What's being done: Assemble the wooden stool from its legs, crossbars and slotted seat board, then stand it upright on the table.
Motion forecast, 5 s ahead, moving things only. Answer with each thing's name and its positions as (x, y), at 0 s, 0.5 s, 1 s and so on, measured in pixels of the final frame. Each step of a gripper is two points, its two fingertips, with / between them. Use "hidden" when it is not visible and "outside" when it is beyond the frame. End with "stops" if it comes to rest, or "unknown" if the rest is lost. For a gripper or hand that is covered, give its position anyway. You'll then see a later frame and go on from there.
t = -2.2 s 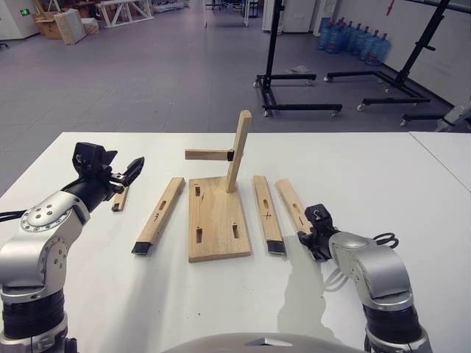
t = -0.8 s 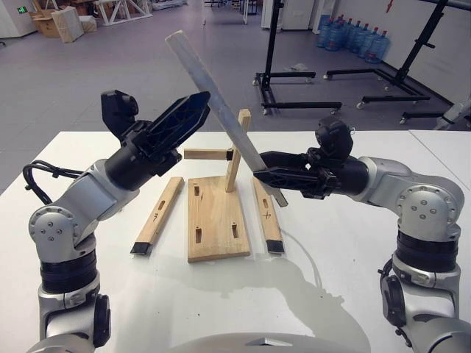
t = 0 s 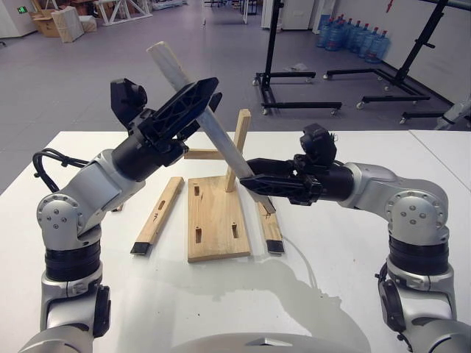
slotted wooden seat board: (218, 218) (218, 218) (218, 218) (218, 218) (218, 218) (229, 218) (242, 223) (249, 229) (250, 229) (251, 231) (252, 232)
wooden leg marked 2: (238, 151) (238, 151) (238, 151) (238, 151) (238, 151) (243, 150) (251, 152) (255, 155) stops
short wooden crossbar: (209, 154) (209, 154) (209, 154) (209, 154) (209, 154) (216, 155) (224, 160) (228, 165) (228, 165) (229, 167) (229, 169)
wooden stool leg: (212, 128) (213, 135) (192, 136) (140, 125) (139, 139) (157, 150) (168, 153) (181, 157) (189, 163) (195, 163) (198, 165)
wooden leg marked 4: (268, 214) (268, 214) (268, 214) (268, 214) (268, 214) (272, 214) (276, 214) (279, 213) stops
left gripper: (222, 93)/(218, 79) (217, 98)/(216, 88) (194, 101)/(198, 96) (140, 100)/(153, 100) (141, 117)/(154, 120) (158, 128)/(170, 131) (169, 130)/(179, 133) (182, 135)/(191, 137) (189, 140)/(197, 143) (198, 140)/(206, 144) (200, 143)/(208, 147)
right gripper: (239, 181)/(247, 161) (241, 188)/(245, 167) (235, 199)/(237, 175) (214, 215)/(219, 185) (211, 232)/(215, 200) (235, 237)/(232, 206) (252, 237)/(247, 205) (257, 234)/(253, 200) (252, 215)/(253, 180) (249, 220)/(250, 184) (248, 221)/(249, 186)

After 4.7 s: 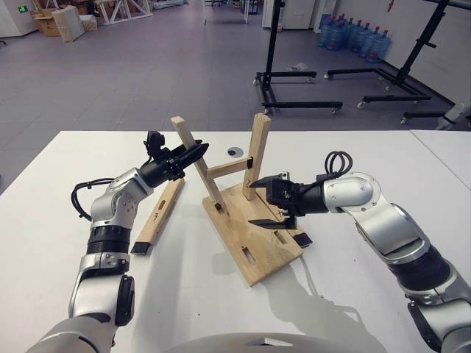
wooden stool leg: (198, 163) (197, 166) (197, 170) (195, 174) (192, 178) stops
left gripper: (201, 140)/(209, 145) (200, 144)/(208, 148) (198, 148)/(207, 152) (196, 152)/(205, 156) (192, 156)/(201, 161) (190, 158)/(200, 163) (191, 160)/(201, 166) (190, 160)/(200, 165) (194, 160)/(204, 165) (193, 159)/(202, 165) (192, 157)/(200, 163)

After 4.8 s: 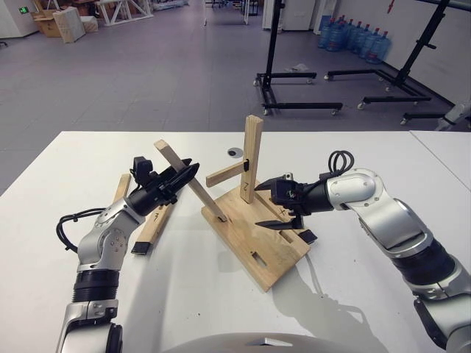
slotted wooden seat board: (255, 235) (253, 230) (251, 227) (251, 227) (247, 224) (249, 225) (251, 226) stops
wooden leg marked 2: (251, 159) (247, 156) (244, 154) (244, 154) (243, 152) (245, 152) (246, 152) (248, 153) (251, 154) stops
short wooden crossbar: (227, 173) (224, 170) (222, 168) (222, 168) (219, 165) (220, 166) (221, 166) (223, 167) (226, 169) stops
wooden stool leg: (191, 180) (191, 176) (192, 174) (189, 174) (193, 174) (194, 174) (195, 173) (198, 174) (201, 176) stops
left gripper: (191, 159)/(199, 164) (193, 155)/(202, 161) (195, 154)/(204, 160) (191, 154)/(200, 160) (199, 156)/(208, 165) (199, 155)/(209, 164) (200, 155)/(210, 162) (203, 157)/(212, 165) (207, 159)/(216, 169) (210, 162)/(219, 173) (196, 174)/(209, 186)
right gripper: (255, 224)/(254, 189) (253, 224)/(252, 190) (252, 225)/(251, 190) (252, 225)/(251, 190) (251, 226)/(250, 190) (234, 190)/(237, 155) (216, 154)/(224, 120) (213, 152)/(221, 119) (213, 159)/(220, 126) (213, 165)/(219, 134) (213, 165)/(220, 135)

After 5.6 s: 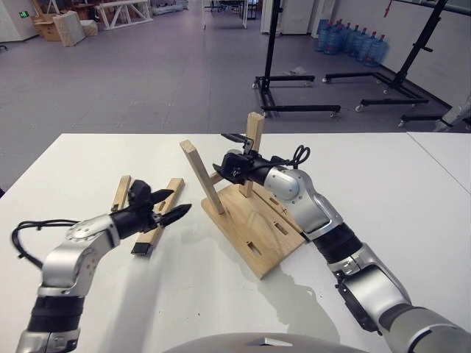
short wooden crossbar: (121, 192) (121, 192) (121, 192) (121, 192) (120, 192) (119, 192) (138, 109) (193, 54) (199, 61) (205, 63) (254, 50)
left gripper: (174, 190)/(191, 204) (159, 192)/(178, 201) (117, 183)/(142, 185) (75, 174)/(102, 169) (93, 185)/(114, 182) (109, 194)/(122, 193) (128, 115)/(143, 118) (182, 57)/(197, 69) (190, 62)/(206, 73) (195, 64)/(210, 75) (138, 26)/(160, 30)
right gripper: (213, 164)/(221, 134) (221, 159)/(231, 131) (223, 124)/(241, 91) (223, 72)/(253, 35) (238, 66)/(270, 36) (249, 60)/(283, 36) (261, 51)/(288, 45) (212, 20)/(220, 49) (202, 12)/(210, 36) (207, 24)/(216, 42) (267, 13)/(276, 29)

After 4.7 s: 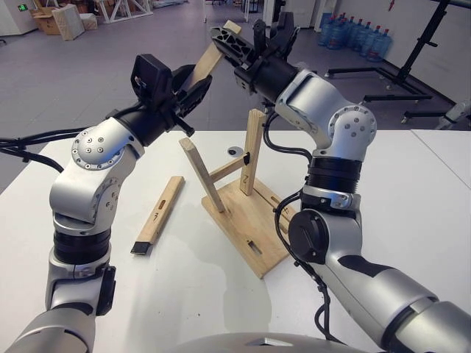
short wooden crossbar: (207, 63) (286, 41) (291, 154) (287, 166) (283, 178) (283, 183) stops
left gripper: (197, 65)/(212, 76) (99, 0)/(125, 0) (79, 76)/(92, 69) (90, 90)/(104, 84) (102, 105)/(115, 99) (108, 112)/(122, 107) (111, 114)/(125, 110) (113, 115)/(127, 112) (116, 115)/(131, 113) (120, 117)/(135, 113) (123, 136)/(135, 134)
right gripper: (210, 30)/(219, 46) (305, 2)/(313, 18) (286, 136)/(293, 135) (281, 150)/(287, 148) (276, 164)/(281, 162) (276, 165)/(284, 160) (279, 157)/(291, 148) (285, 124)/(296, 119) (286, 101)/(292, 103) (276, 132)/(282, 135) (336, 91)/(352, 85)

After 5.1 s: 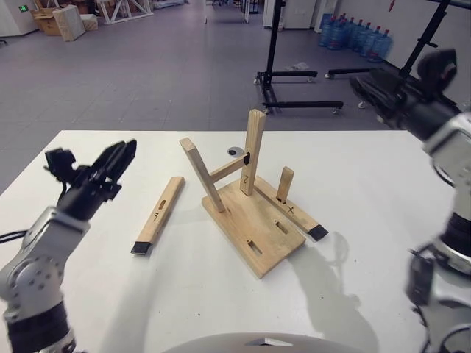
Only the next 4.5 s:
wooden leg marked 4: (287, 207) (287, 207) (287, 208) (286, 208) (304, 200) (250, 132) (224, 141) (219, 141) (217, 147) (214, 153)
short wooden crossbar: (284, 185) (283, 185) (283, 185) (283, 185) (310, 176) (321, 86) (285, 97) (277, 101) (269, 113) (261, 126)
left gripper: (124, 141)/(135, 140) (174, 205)/(193, 215) (180, 204)/(199, 215) (185, 201)/(205, 212) (183, 192)/(200, 200) (213, 131)/(219, 138) (210, 113)/(218, 110) (217, 106)/(217, 100) (215, 112)/(217, 107) (212, 118)/(217, 115)
right gripper: (351, 79)/(370, 71) (308, 199)/(323, 185) (289, 215)/(302, 201) (286, 220)/(297, 207) (308, 213)/(322, 204) (282, 171)/(289, 153) (253, 179)/(262, 163) (246, 181)/(255, 165) (258, 196)/(263, 177) (271, 210)/(270, 189)

